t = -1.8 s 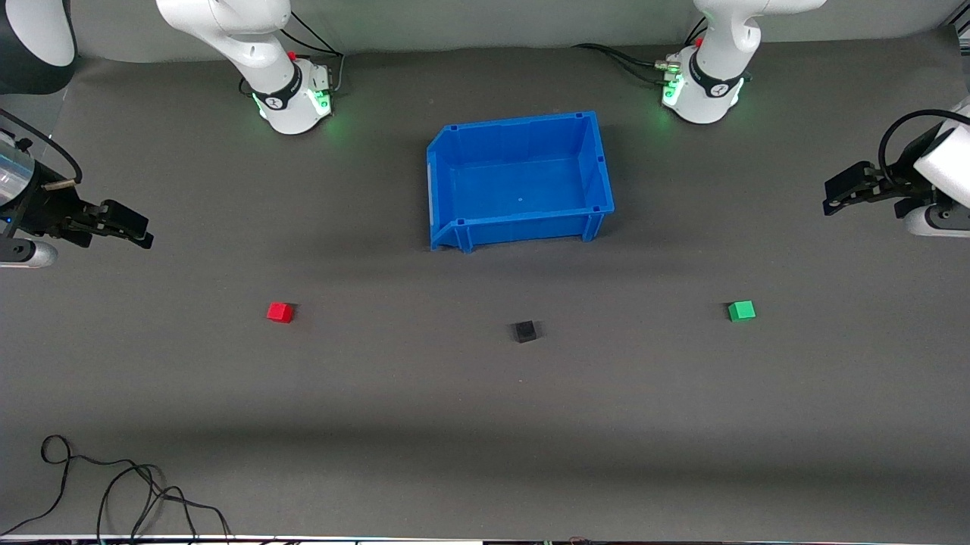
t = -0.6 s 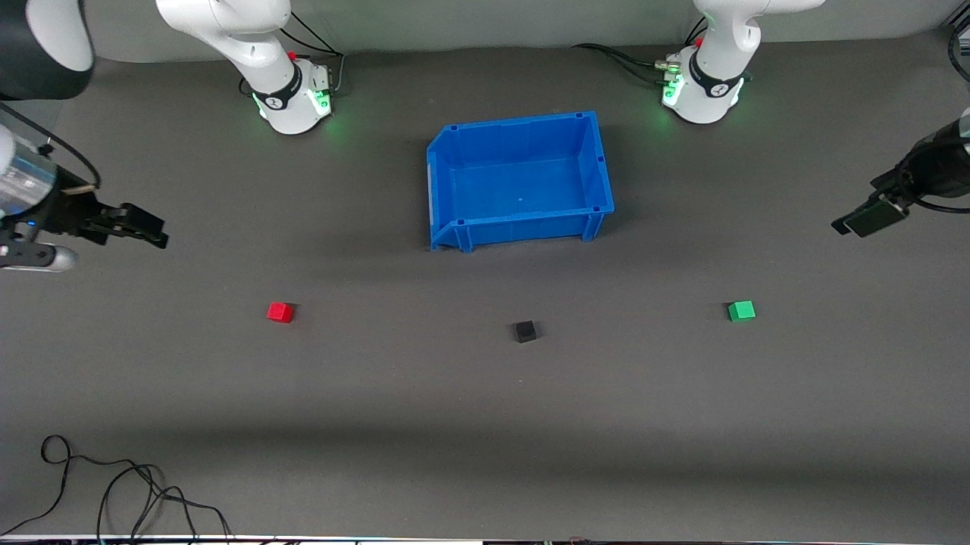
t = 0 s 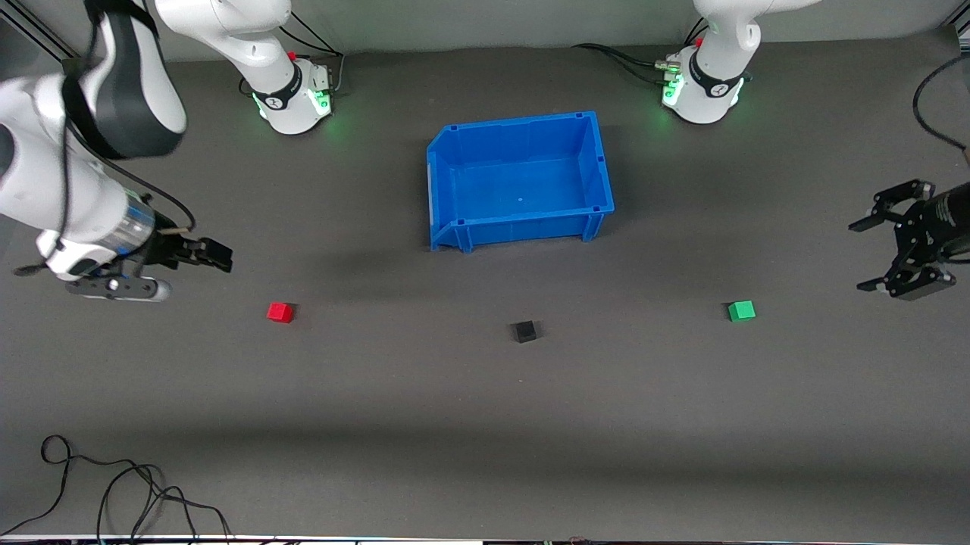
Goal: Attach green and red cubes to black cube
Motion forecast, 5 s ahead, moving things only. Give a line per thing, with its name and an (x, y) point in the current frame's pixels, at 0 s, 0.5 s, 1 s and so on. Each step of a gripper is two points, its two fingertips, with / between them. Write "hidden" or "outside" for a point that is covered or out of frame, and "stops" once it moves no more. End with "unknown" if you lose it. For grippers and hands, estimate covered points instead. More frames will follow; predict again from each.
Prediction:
red cube: (280, 312) (280, 312) (280, 312) (280, 312) (280, 312) (282, 313) (284, 314) (297, 321) (331, 334) (382, 343) (438, 341)
green cube: (741, 310) (741, 310) (741, 310) (741, 310) (741, 310) (743, 313) (746, 317) (749, 325) (723, 332) (659, 330) (596, 324)
robot's left gripper: (860, 287)/(852, 232) (820, 316)/(806, 268) (783, 330)/(769, 288) (765, 327)/(750, 290) (755, 327)/(741, 291) (747, 320)/(741, 305) (751, 325)/(745, 311) (755, 333)/(749, 318) (735, 346)/(729, 330) (659, 343)/(655, 326) (597, 335)/(595, 320)
robot's right gripper: (180, 266)/(229, 268) (215, 289)/(257, 293) (242, 310)/(279, 317) (257, 316)/(290, 324) (266, 317)/(293, 323) (269, 318)/(290, 323) (272, 319)/(287, 322) (284, 322)/(296, 330) (326, 332)/(332, 346) (382, 345)/(384, 363) (437, 337)/(437, 355)

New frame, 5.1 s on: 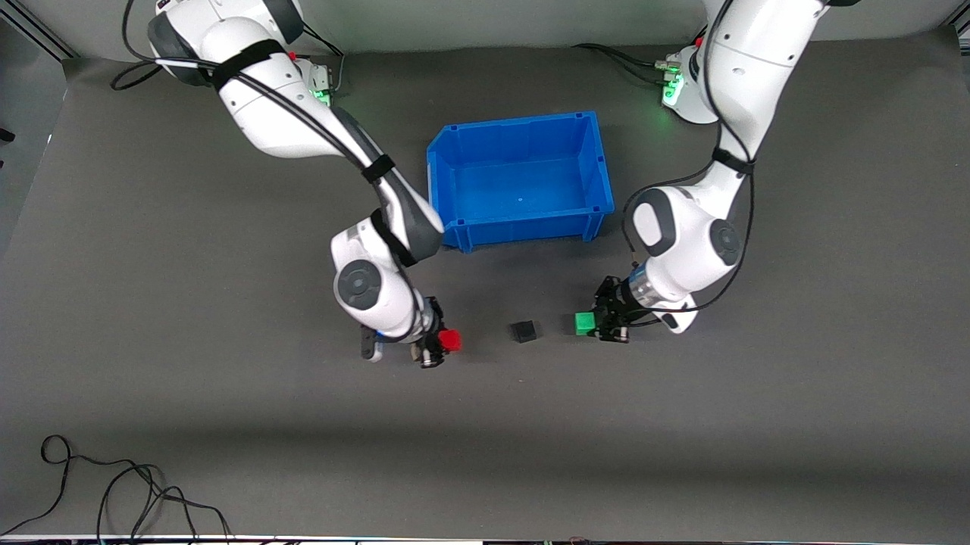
red cube: (449, 341) (478, 330) (489, 334) stops
green cube: (585, 322) (574, 327) (560, 329) (546, 330) (534, 331) (528, 335) stops
robot's left gripper: (589, 334)/(587, 319) (579, 337)/(577, 322) (558, 339)/(557, 324) (552, 340)/(550, 325) (538, 340)/(536, 325) (533, 342)/(531, 327) (544, 357)/(538, 320) (615, 371)/(613, 330) (717, 329)/(735, 290) (807, 278)/(847, 255) (868, 239)/(923, 228)
robot's right gripper: (445, 335)/(445, 352) (472, 324)/(471, 341) (487, 328)/(486, 345) (490, 330)/(489, 347) (493, 327)/(492, 344) (489, 329)/(488, 345) (490, 324)/(488, 357) (443, 336)/(444, 380) (333, 296)/(352, 344) (176, 252)/(215, 287) (79, 220)/(128, 236)

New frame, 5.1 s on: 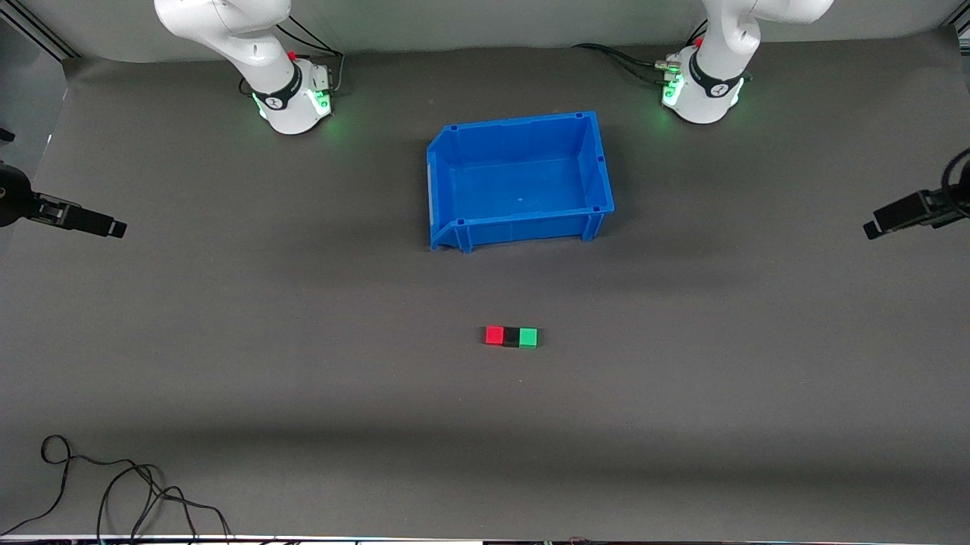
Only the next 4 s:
robot's left gripper: (869, 233)/(927, 223) (831, 232)/(895, 227) (827, 222)/(889, 218) (832, 207)/(896, 206) (827, 198)/(892, 199) stops
robot's right gripper: (74, 217)/(124, 232) (78, 222)/(129, 233) (68, 226)/(122, 232) (69, 225)/(121, 230) (80, 212)/(135, 216) (101, 210)/(155, 217) (92, 215)/(145, 223) (92, 221)/(145, 230) unknown

